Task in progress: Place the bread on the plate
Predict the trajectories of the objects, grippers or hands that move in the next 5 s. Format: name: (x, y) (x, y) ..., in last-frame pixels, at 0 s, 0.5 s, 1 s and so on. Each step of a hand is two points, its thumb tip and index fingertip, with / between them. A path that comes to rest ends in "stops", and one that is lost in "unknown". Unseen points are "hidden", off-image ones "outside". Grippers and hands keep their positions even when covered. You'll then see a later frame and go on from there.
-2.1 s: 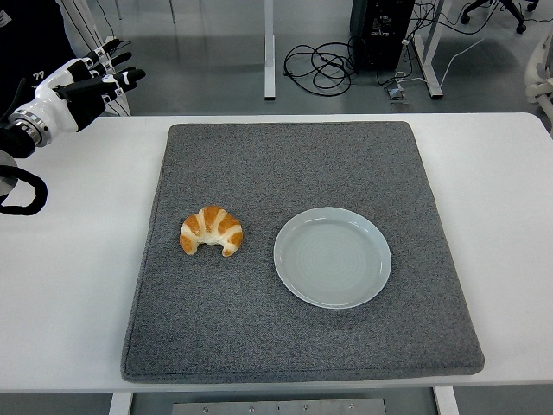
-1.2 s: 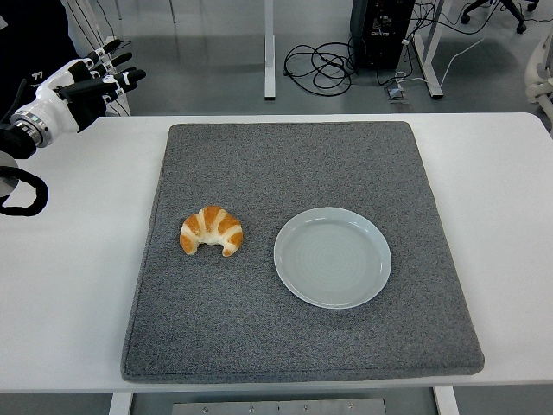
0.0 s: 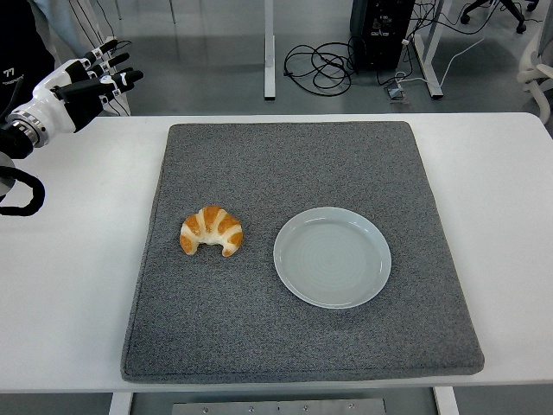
black and white robot hand: (143, 74)/(117, 41) (164, 68)/(142, 2) (198, 98)/(202, 10) (185, 154)/(214, 70) (181, 210)/(223, 133) (191, 251)/(229, 176) (201, 254)/(235, 182) (204, 251)/(235, 178) (206, 249)/(236, 179) (217, 251)/(241, 214) (210, 246)/(233, 220)

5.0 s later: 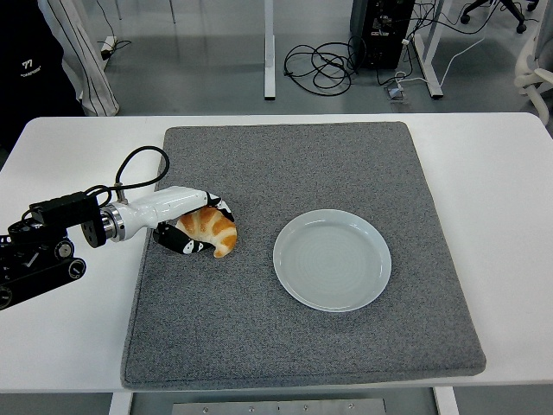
golden croissant: (207, 230) (192, 196) (179, 130) (173, 94) (234, 119) (314, 163) (346, 214) (339, 239) (334, 250) (333, 253) (339, 254)
black and white robot hand: (210, 246)/(233, 220) (196, 212)/(220, 186) (186, 147)/(209, 120) (180, 113)/(204, 83) (239, 138)/(266, 111) (315, 180)/(345, 156) (346, 228)/(377, 208) (340, 252)/(369, 231) (336, 263)/(363, 241) (335, 265)/(363, 241) (340, 269)/(374, 233)

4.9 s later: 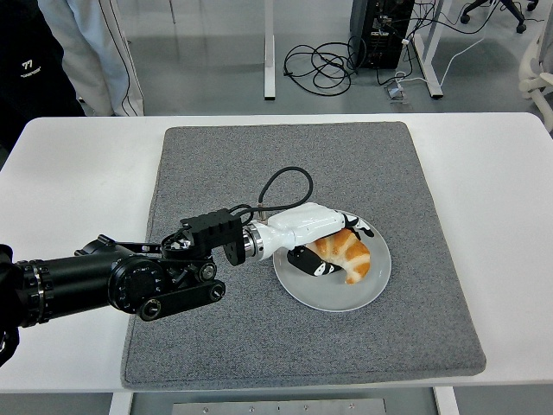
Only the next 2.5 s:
black and white robot hand: (340, 268)/(372, 235) (340, 272)/(379, 225) (339, 253)/(376, 181) (310, 139)/(316, 49) (261, 77)/(242, 1) (215, 61)/(192, 2)

